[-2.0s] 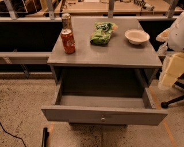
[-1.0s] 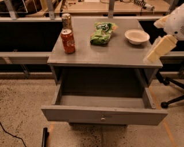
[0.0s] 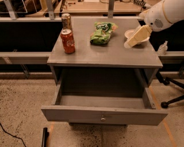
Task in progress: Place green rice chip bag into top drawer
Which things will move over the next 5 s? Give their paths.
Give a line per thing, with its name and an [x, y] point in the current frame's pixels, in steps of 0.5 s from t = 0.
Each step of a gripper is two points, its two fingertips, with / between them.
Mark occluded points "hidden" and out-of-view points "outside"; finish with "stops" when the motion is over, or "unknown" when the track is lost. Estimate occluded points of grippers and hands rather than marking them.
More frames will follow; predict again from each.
green rice chip bag: [103, 32] [103, 32] [103, 32] [103, 32] [103, 32] [102, 33] [99, 33] [99, 34] [102, 37] [102, 41] [103, 45]
robot gripper with cream fingers: [127, 46]/[127, 43] [116, 41]/[117, 37] [103, 34]/[105, 31] [99, 36]/[101, 31] [94, 38]/[97, 31] [91, 39]/[94, 32] [91, 38]/[94, 33] [93, 38]/[95, 34] [99, 39]/[100, 36] [100, 44]/[101, 40] [101, 48]/[101, 45]

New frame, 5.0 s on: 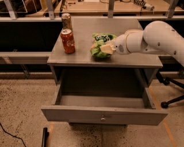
green rice chip bag: [103, 45] [104, 52] [104, 62] [105, 76] [105, 95] [104, 95] [101, 90] [98, 87] [95, 83] [96, 94] [96, 93]
robot gripper with cream fingers: [101, 48]/[101, 45] [101, 55]/[102, 52] [102, 66]/[103, 63] [103, 79]/[104, 76] [105, 93]/[105, 90] [104, 94]/[104, 90] [101, 89]/[102, 86] [98, 85]/[98, 82] [94, 81]/[95, 78] [89, 85]/[92, 81] [90, 85]/[94, 81]

